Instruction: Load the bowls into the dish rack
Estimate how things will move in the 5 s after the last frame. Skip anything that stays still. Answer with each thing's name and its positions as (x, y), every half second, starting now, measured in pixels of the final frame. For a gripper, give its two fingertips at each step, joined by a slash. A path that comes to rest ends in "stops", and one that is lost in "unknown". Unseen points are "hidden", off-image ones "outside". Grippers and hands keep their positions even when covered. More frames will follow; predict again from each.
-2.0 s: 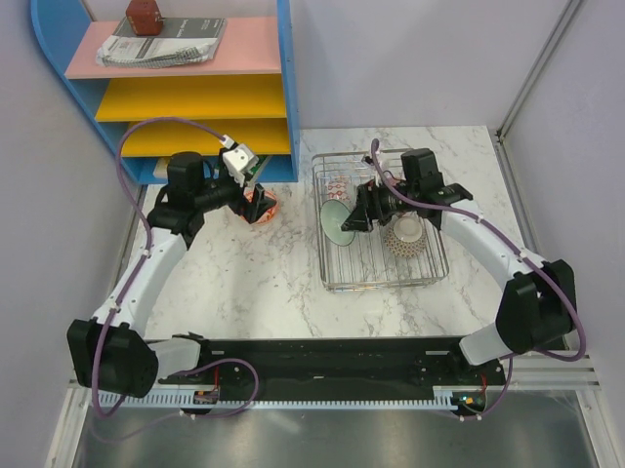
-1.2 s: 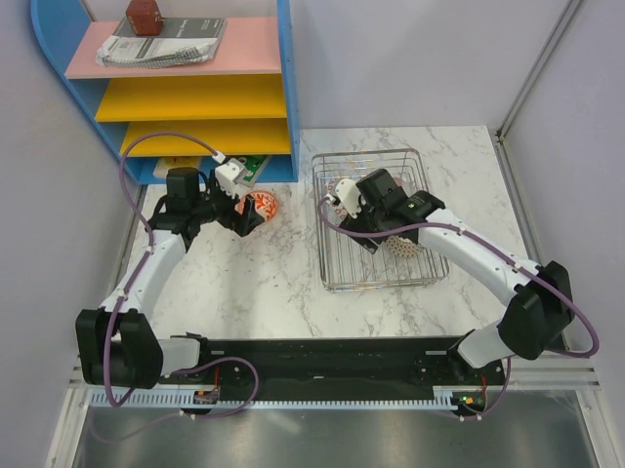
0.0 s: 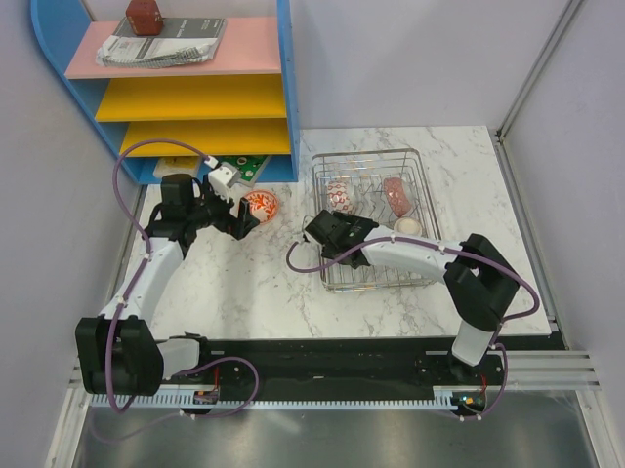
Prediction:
pale green bowl: hidden hidden hidden hidden hidden (356, 246) (352, 245) (340, 244) stops
robot's right gripper: (361, 247)/(367, 223) (360, 246)/(366, 222) (358, 255)/(364, 225) (356, 263)/(362, 231) (349, 244)/(360, 213) (379, 218)/(379, 218) (373, 237)/(373, 237) (358, 235)/(358, 235) (358, 236)/(358, 236) (383, 235)/(383, 235) (379, 237)/(383, 230)

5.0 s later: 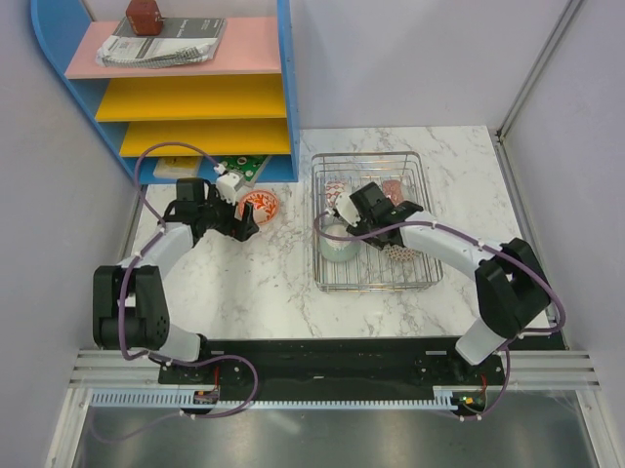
orange and white floral bowl: (260, 207) (260, 207) (261, 208) (264, 211) (264, 220) (267, 231) (283, 234) (300, 235) (306, 233) (307, 229) (310, 227)
robot's left gripper: (234, 215)/(257, 228) (233, 199)/(257, 210) (239, 202)/(255, 209) (252, 204)/(252, 204) (252, 208)/(252, 208) (255, 216)/(255, 216) (281, 218)/(281, 218) (297, 209)/(297, 209) (302, 211)/(302, 211) (304, 206)/(304, 206) (306, 203)/(306, 203)
robot's right gripper: (376, 239)/(382, 227) (349, 237)/(366, 209) (313, 187)/(340, 161) (308, 190)/(336, 166) (310, 190)/(338, 165) (318, 216)/(342, 189) (315, 235)/(325, 215) (319, 233)/(323, 218) (320, 230)/(323, 222) (322, 229)/(321, 226) (323, 232)/(321, 230)

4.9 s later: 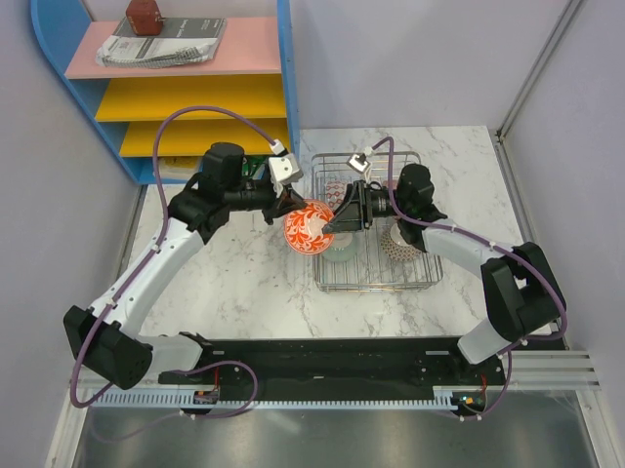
orange and white floral bowl: (310, 227) (311, 229) (312, 230) (315, 232) (328, 224) (361, 223) (377, 230) (374, 239) (379, 245) (381, 250) (380, 253)
robot's left gripper: (306, 203)/(306, 203) (307, 204)/(307, 204) (306, 195)/(312, 211) (301, 184)/(313, 216) (246, 170)/(269, 192) (229, 191)/(254, 208) (215, 194)/(243, 207) stops
robot's right gripper: (323, 231)/(321, 229) (324, 231)/(321, 230) (324, 232)/(323, 232) (325, 234)/(326, 235) (333, 227)/(341, 223) (363, 229)/(378, 213) (382, 241)/(393, 217) (381, 255)/(387, 228) (368, 256)/(379, 231) (372, 257)/(385, 233) (372, 261)/(384, 238)

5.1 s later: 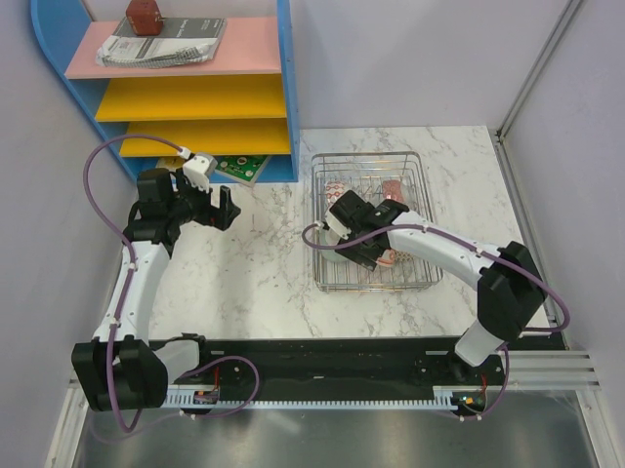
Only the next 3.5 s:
orange and white floral bowl: (380, 254) (376, 259) (373, 265) (371, 269) stops
robot's left gripper: (211, 197)/(239, 209) (210, 198)/(238, 210) (208, 196)/(236, 208) (207, 196)/(235, 208) (208, 195)/(236, 208) (209, 197)/(237, 213) (218, 205)/(243, 222) (221, 208)/(246, 225)
robot's right gripper: (371, 261)/(384, 237) (372, 263)/(382, 238) (370, 276)/(382, 245) (368, 275)/(378, 243) (361, 209)/(383, 176) (451, 200)/(488, 182) (462, 223)/(491, 210) (456, 236)/(486, 218)

